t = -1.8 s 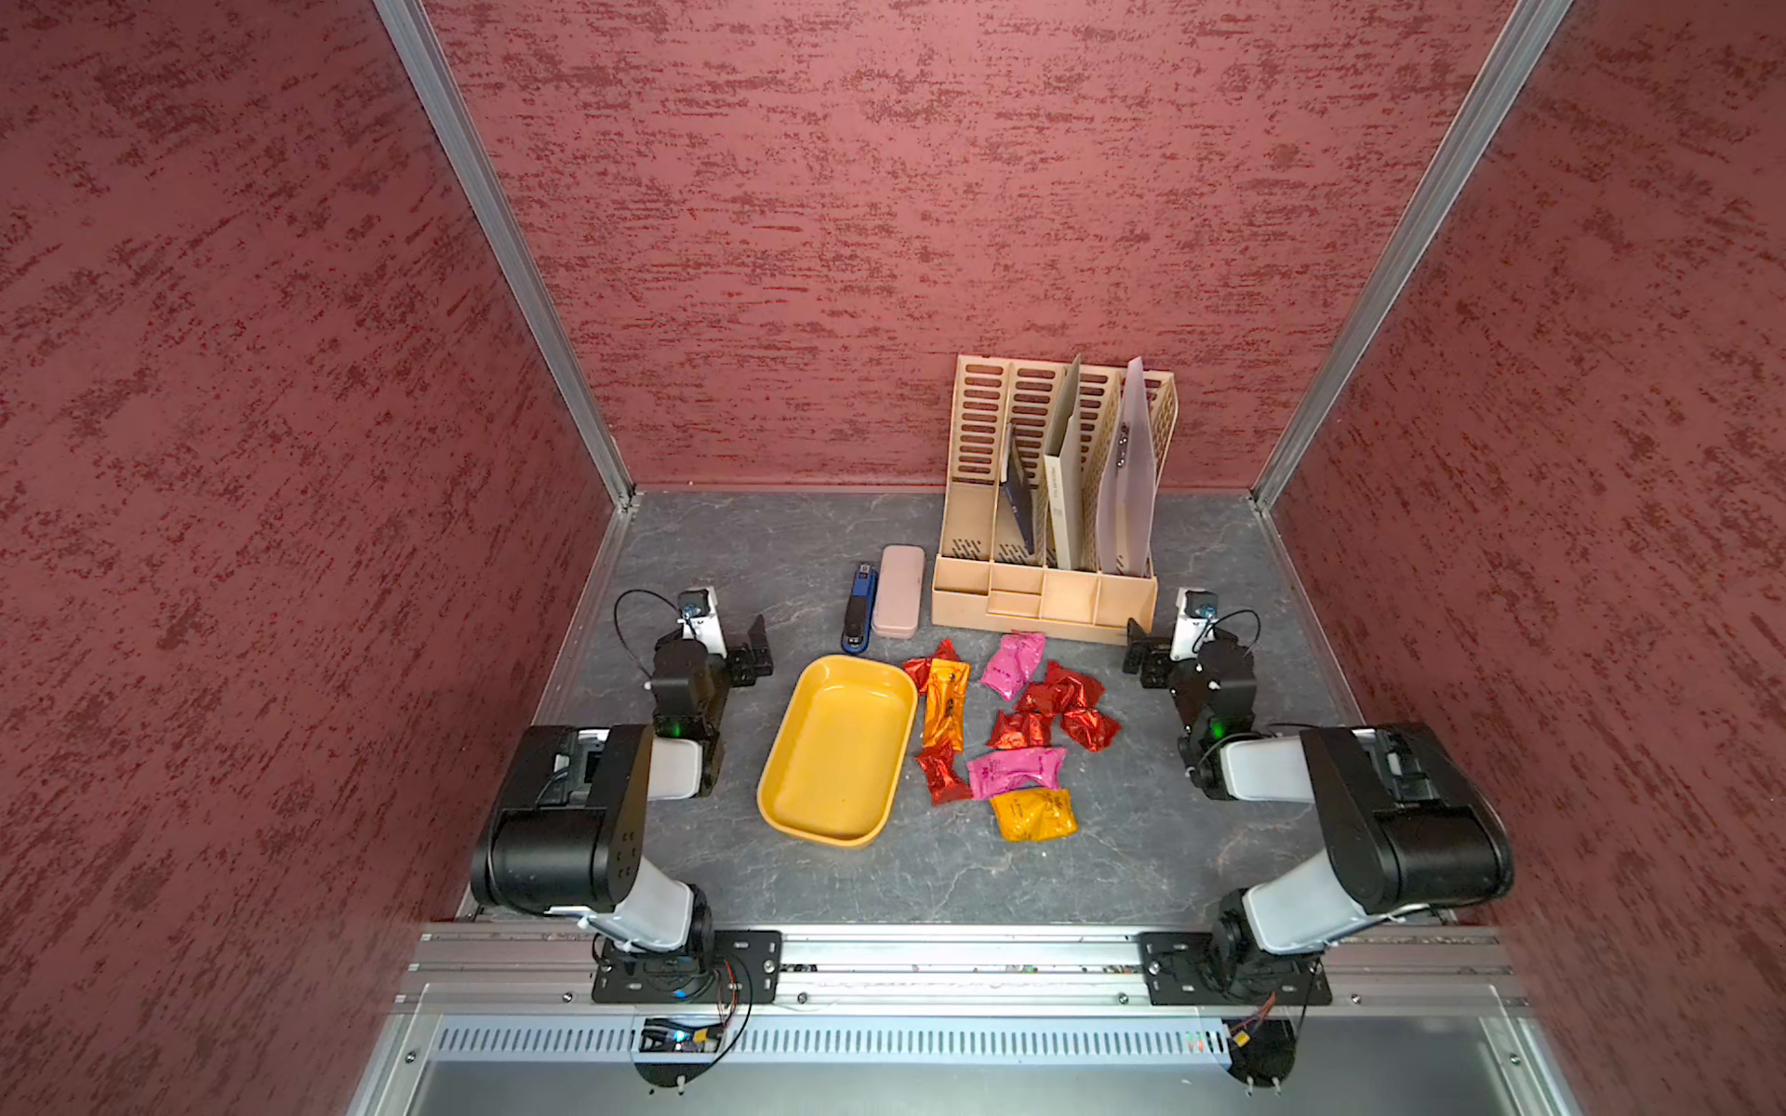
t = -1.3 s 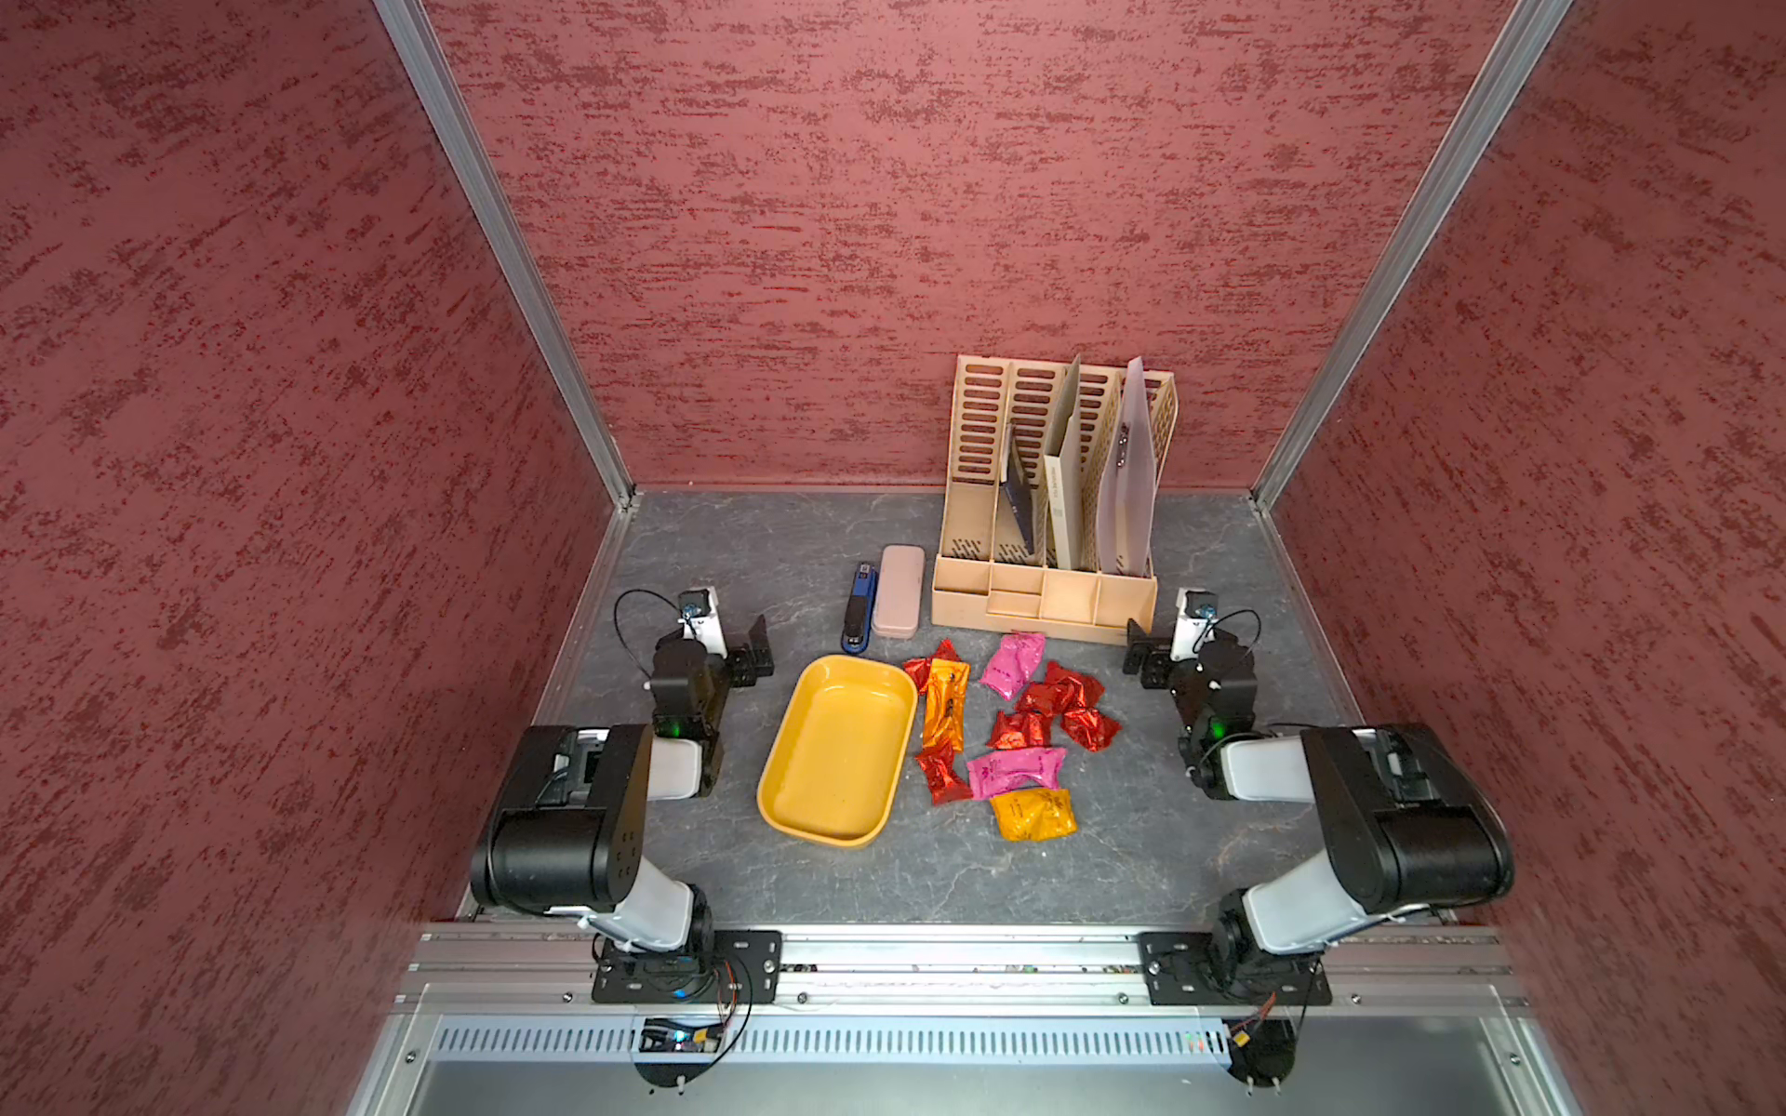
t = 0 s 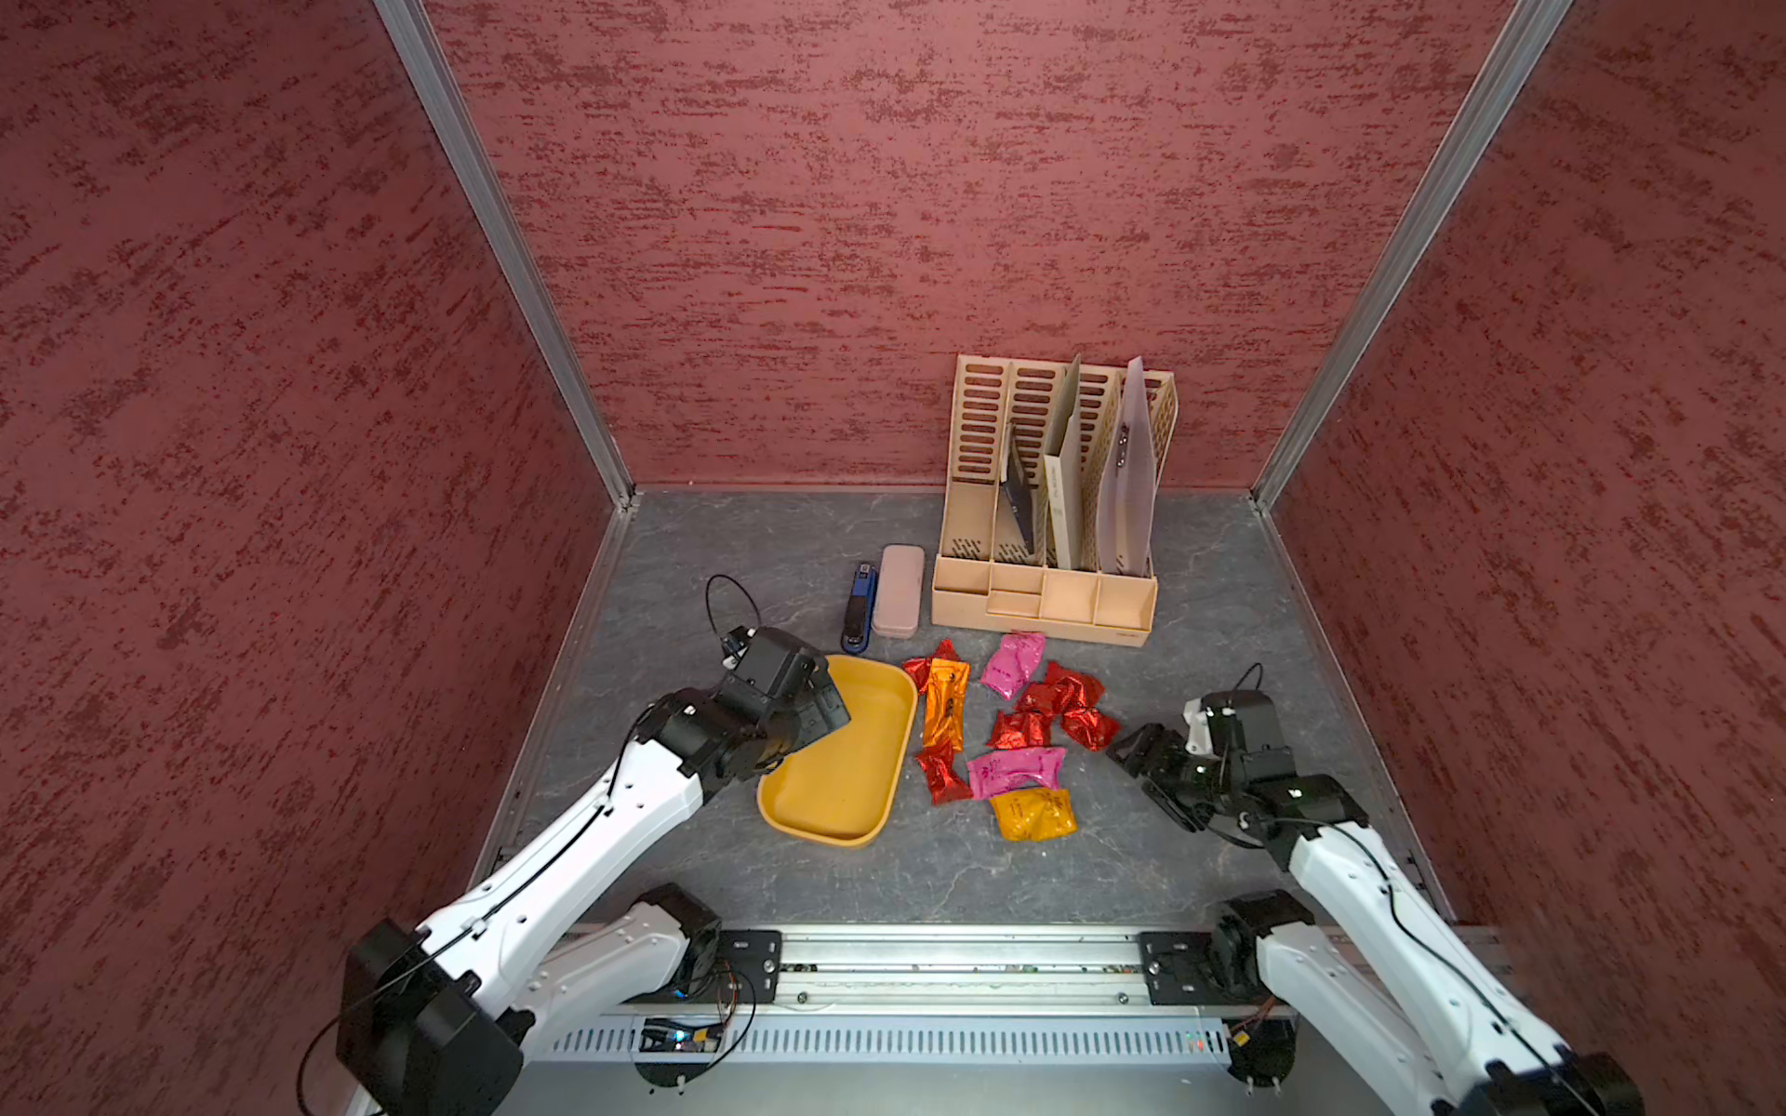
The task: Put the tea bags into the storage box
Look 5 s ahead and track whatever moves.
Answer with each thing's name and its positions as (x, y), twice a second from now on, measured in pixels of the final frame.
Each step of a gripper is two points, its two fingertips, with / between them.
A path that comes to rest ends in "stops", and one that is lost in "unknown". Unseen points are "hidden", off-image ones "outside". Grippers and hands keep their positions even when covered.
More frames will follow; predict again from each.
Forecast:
red tea bag: (1091, 728) (1086, 728) (1093, 721) (1076, 711) (942, 709) (851, 709) stops
robot's left gripper: (769, 738)/(836, 701) (774, 739)/(837, 701) (768, 726)/(824, 681) (782, 716)/(834, 669) (748, 761)/(798, 707) (730, 793)/(784, 738) (742, 786)/(796, 731) (802, 716)/(858, 672) (831, 697)/(889, 658) (817, 716)/(876, 675) (801, 739)/(860, 695)
robot's right gripper: (1107, 751)/(1142, 787) (1093, 726)/(1116, 757) (1098, 723)/(1099, 724) (1097, 720)/(1098, 721) (933, 704)/(934, 704) (863, 701)/(864, 701) (868, 670)/(904, 669) (979, 742)/(1028, 734) (1028, 759)/(1079, 765) (1021, 751)/(1049, 761) (1032, 744)/(1033, 745)

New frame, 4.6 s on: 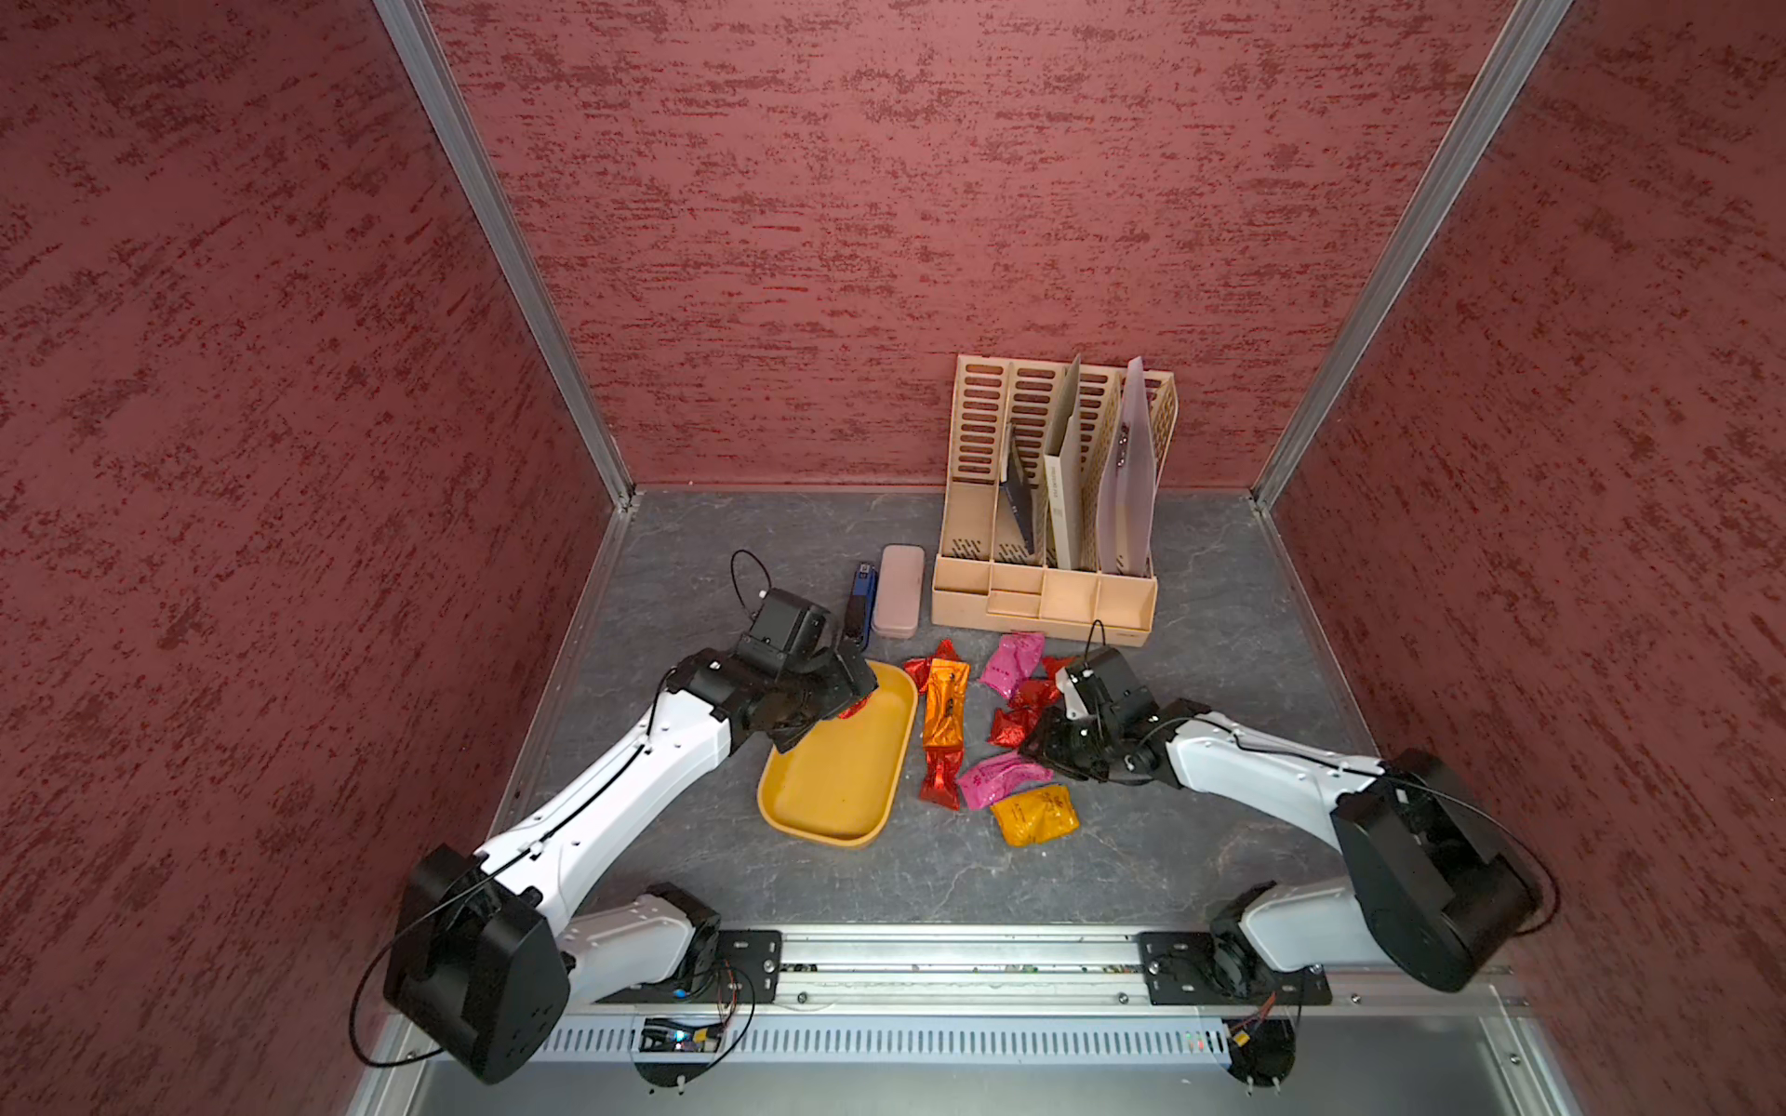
pink tea bag: (1005, 778) (1010, 767) (913, 736) (859, 757) stops
red tea bag: (941, 778) (941, 778) (941, 778) (941, 778) (941, 778) (941, 778) (938, 772) (942, 768) (949, 753) (899, 717) (879, 716)
robot's left gripper: (814, 718)/(873, 678) (796, 744)/(855, 699) (760, 786)/(818, 737) (737, 792)/(793, 737) (738, 792)/(796, 741) (776, 755)/(837, 712) (770, 755)/(829, 709) (747, 790)/(805, 738) (753, 783)/(812, 733) (770, 765)/(825, 715) (743, 787)/(802, 736)
robot's right gripper: (1021, 750)/(1035, 756) (1040, 739)/(1041, 740) (961, 681)/(962, 681) (868, 717)/(869, 717) (865, 711)/(896, 706) (936, 754)/(975, 750) (928, 768)/(966, 766) (931, 765)/(949, 764) (954, 750)/(958, 750) (897, 698)/(900, 698) (871, 711)/(880, 710)

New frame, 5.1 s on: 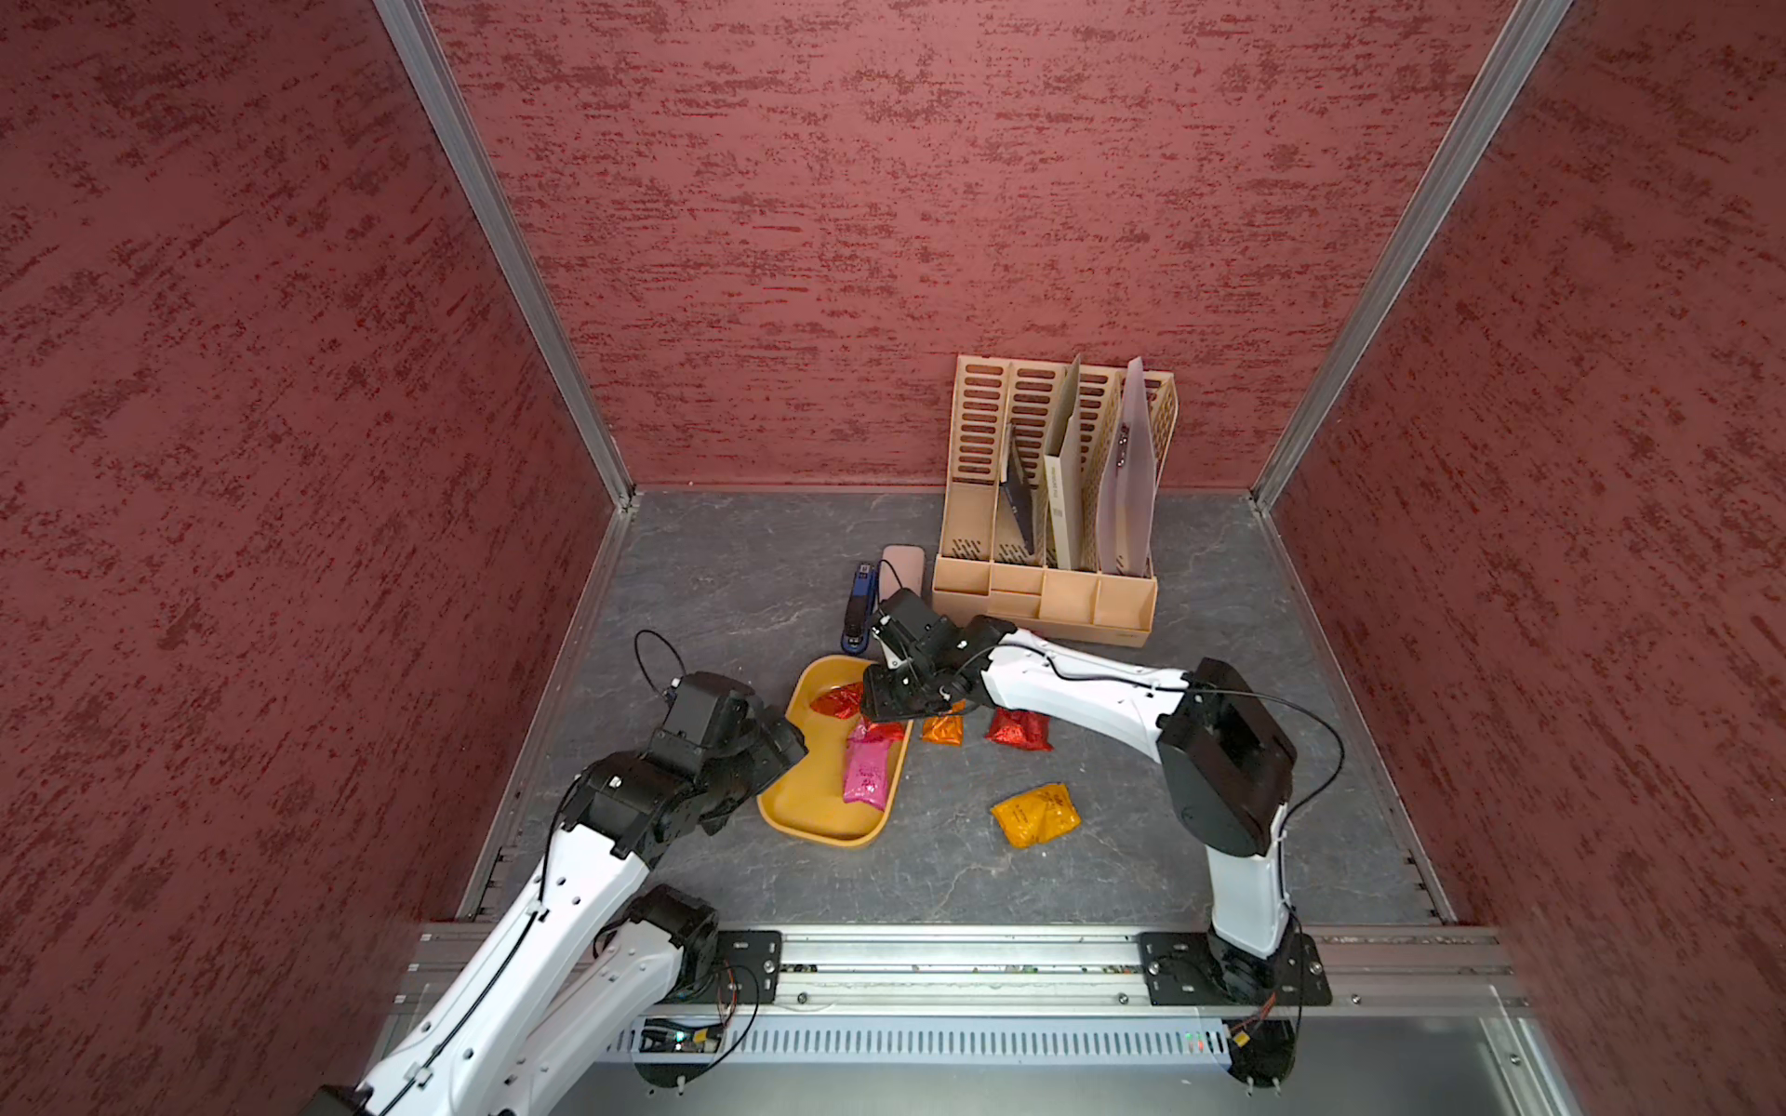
orange tea bag: (946, 706) (946, 706) (946, 706) (947, 697) (938, 695) (846, 744) (833, 755) (820, 766) stops
robot's left gripper: (741, 787)/(801, 736) (756, 769)/(818, 724) (758, 744)/(820, 700) (754, 746)/(814, 701) (767, 746)/(820, 695) (746, 774)/(802, 722) (724, 811)/(783, 755) (770, 754)/(830, 707) (777, 703)/(834, 660) (764, 736)/(821, 691) (761, 734)/(818, 689)
robot's right gripper: (864, 705)/(892, 702) (923, 668)/(957, 668) (948, 689)/(964, 690) (953, 690)/(954, 690) (949, 681)/(950, 681) (842, 748)/(843, 748) (817, 739)/(842, 744) (919, 642)/(943, 653) (926, 673)/(958, 691) (934, 663)/(942, 668) (942, 654)/(957, 664)

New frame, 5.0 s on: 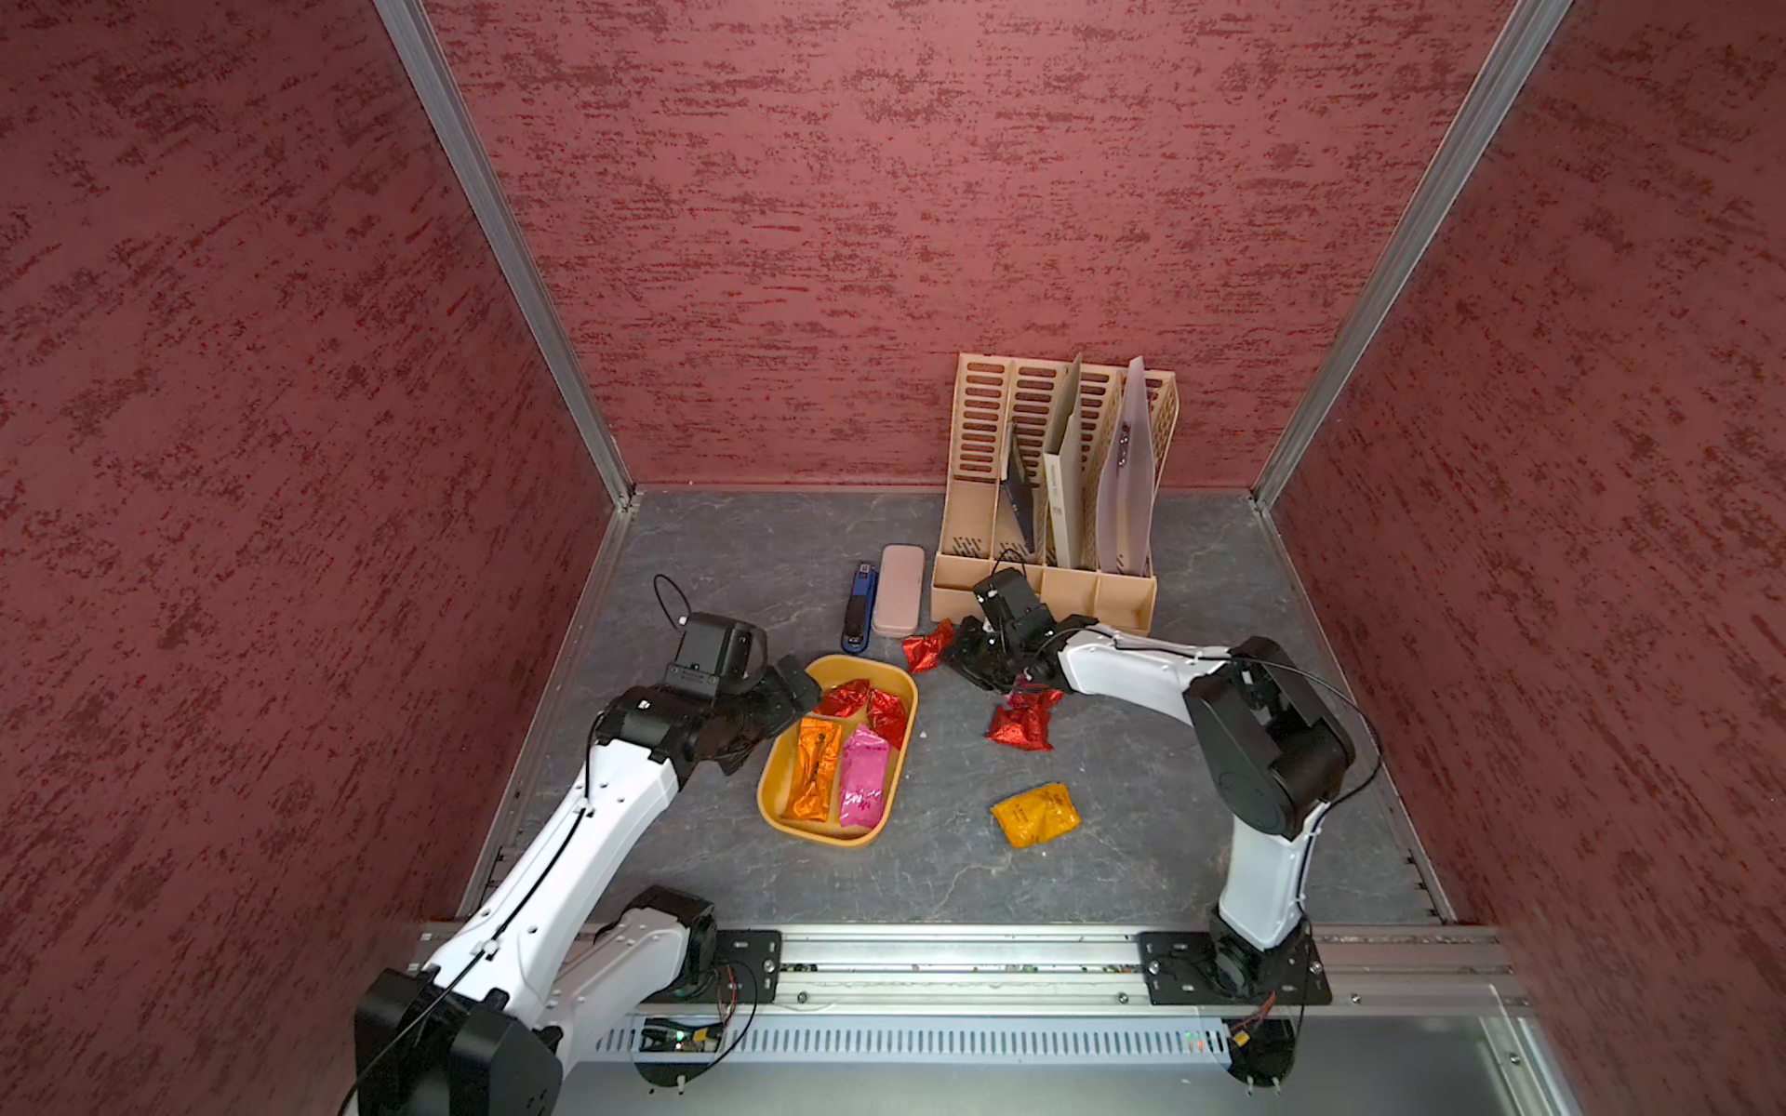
red tea bag: (927, 647) (927, 647) (935, 652) (924, 689) (822, 791) stops
yellow tea bag: (1035, 815) (1035, 815) (1035, 815) (1035, 815) (1035, 815) (1035, 815) (1026, 810) (1017, 804) (1007, 799) (992, 772) (953, 713)
robot's left gripper: (761, 734)/(818, 689) (758, 739)/(815, 692) (754, 740)/(811, 692) (758, 748)/(810, 696) (754, 761)/(803, 706) (748, 793)/(796, 734) (799, 753)/(865, 716) (843, 731)/(909, 702) (841, 719)/(908, 691) (830, 725)/(896, 696) (783, 747)/(840, 702)
robot's right gripper: (943, 654)/(957, 664) (934, 650)/(952, 663) (957, 655)/(959, 656) (945, 694)/(947, 694) (836, 796)/(837, 796) (809, 788)/(843, 776) (971, 773)/(1015, 765) (1062, 814)/(1110, 820) (1023, 793)/(1057, 800) (1030, 789)/(1031, 789) (1003, 707)/(1005, 707)

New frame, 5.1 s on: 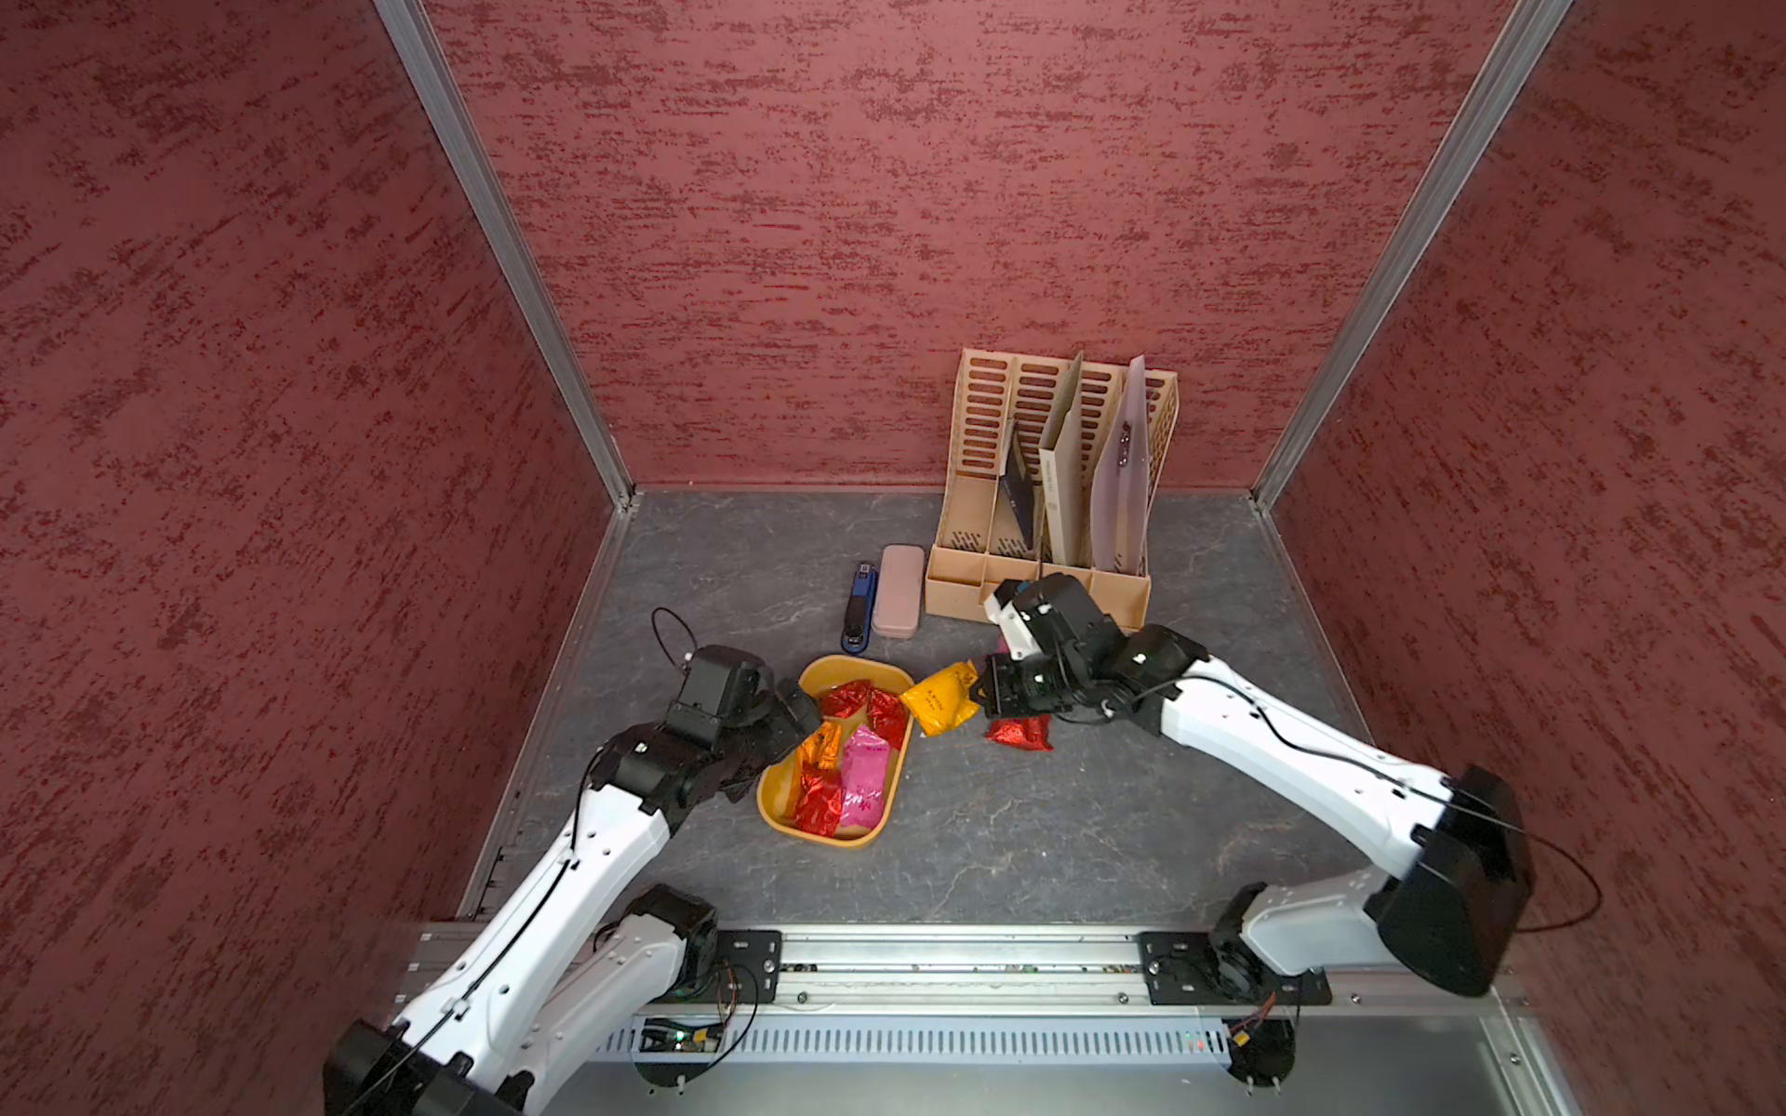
yellow tea bag: (943, 697) (842, 736) (822, 742) stops
robot's left gripper: (766, 757)/(820, 707) (752, 778)/(803, 722) (754, 766)/(810, 713) (803, 714)/(860, 671) (815, 721)/(874, 682) (812, 731)/(871, 691) (813, 735)/(872, 695) (813, 736)/(869, 692) (796, 744)/(849, 695) (774, 764)/(827, 712) (768, 761)/(821, 709)
robot's right gripper: (973, 696)/(973, 696) (867, 721)/(868, 721) (864, 714)/(899, 707) (984, 706)/(1025, 710) (1031, 670)/(1078, 687) (1061, 704)/(1105, 721) (1056, 720)/(1058, 721) (1067, 711)/(1068, 711) (1036, 722)/(1064, 729) (1033, 719)/(1095, 740) (1047, 712)/(1078, 721)

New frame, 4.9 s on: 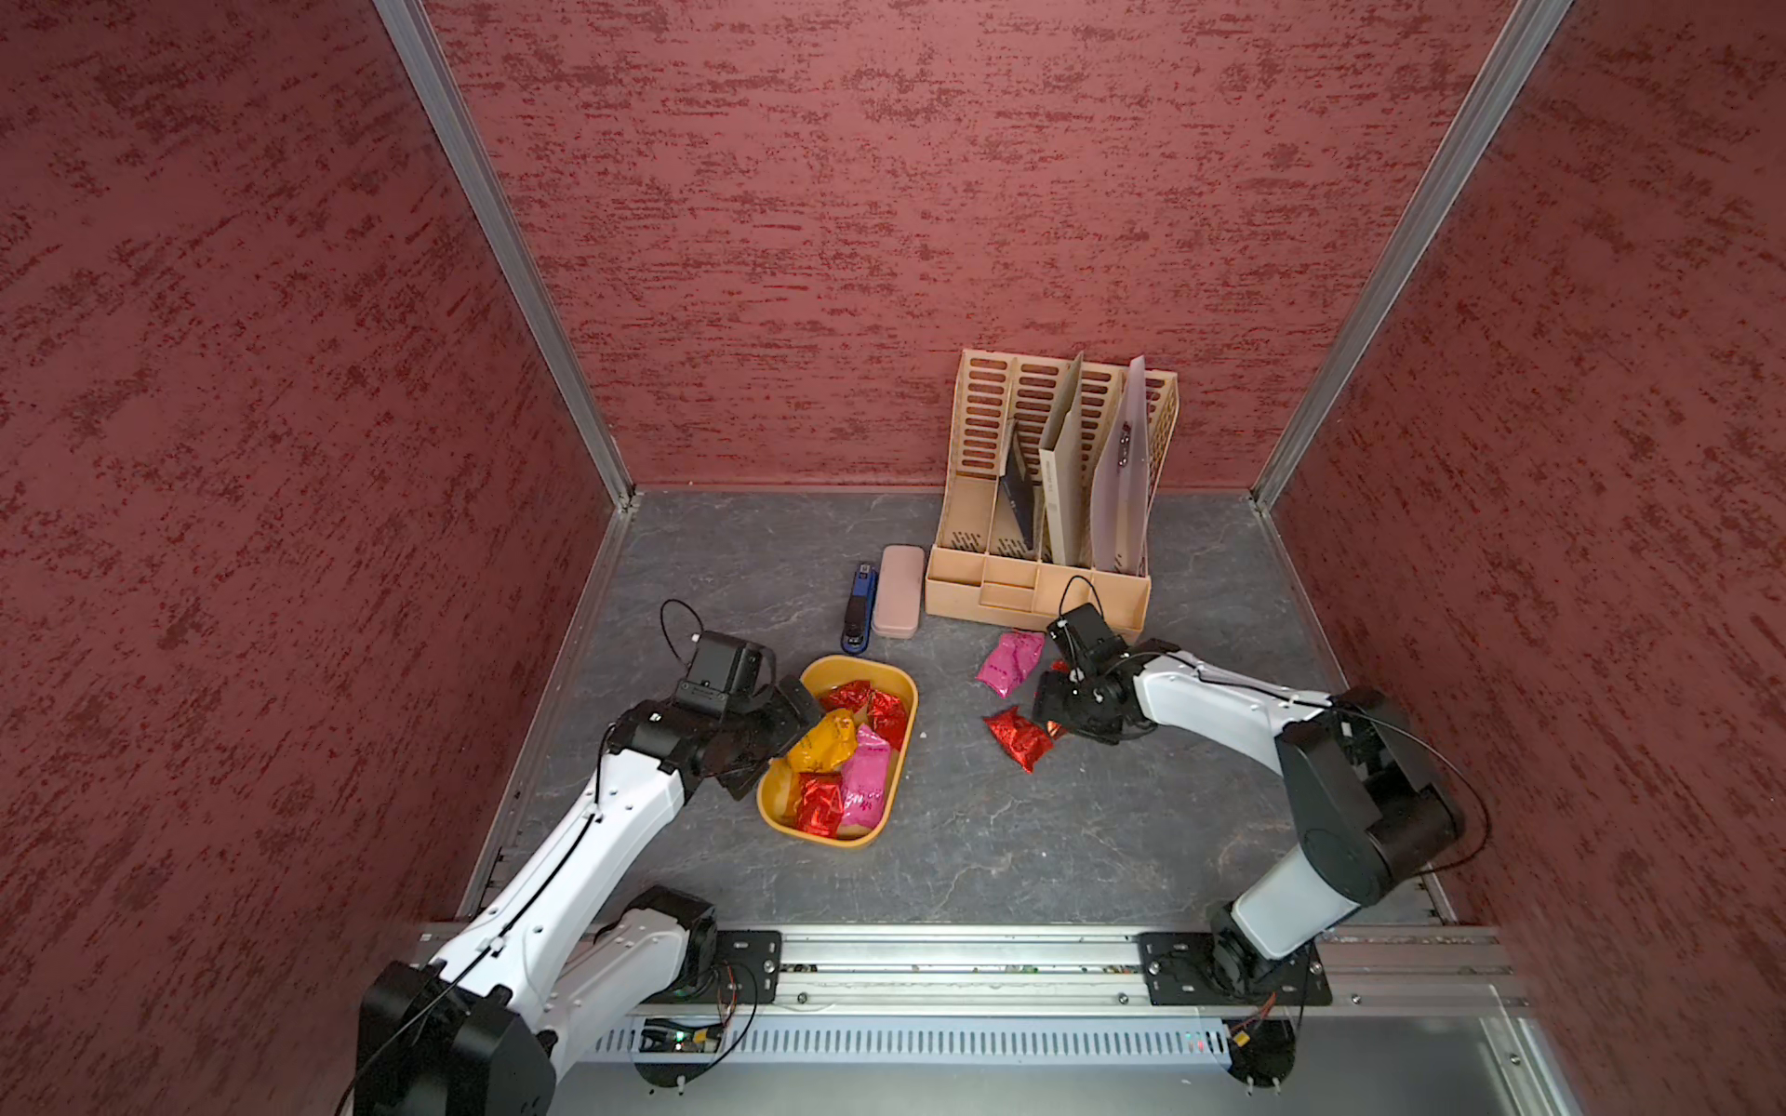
red tea bag: (1061, 709) (1050, 686) (938, 682) (861, 683) (849, 695) (851, 697) (851, 697) hidden (851, 697) stops
pink tea bag: (1013, 664) (1013, 664) hidden (1013, 664) (1013, 664) (1013, 664) (1013, 664) hidden hidden (896, 739) (865, 767)
robot's left gripper: (768, 762)/(822, 709) (768, 758)/(820, 706) (760, 754)/(810, 699) (749, 766)/(801, 711) (749, 764)/(802, 709) (809, 707)/(873, 673) (832, 703)/(899, 675) (807, 723)/(872, 689) (791, 728)/(850, 685) (756, 752)/(808, 698) (743, 774)/(796, 719)
robot's right gripper: (1039, 711)/(1084, 725) (1060, 706)/(1082, 711) (967, 694)/(982, 694) (857, 694)/(870, 692) (849, 705)/(896, 696) (964, 662)/(1015, 665) (989, 681)/(1032, 687) (1005, 675)/(1017, 676) (1018, 678)/(1020, 678) (931, 753)/(933, 752) (868, 809)/(869, 808)

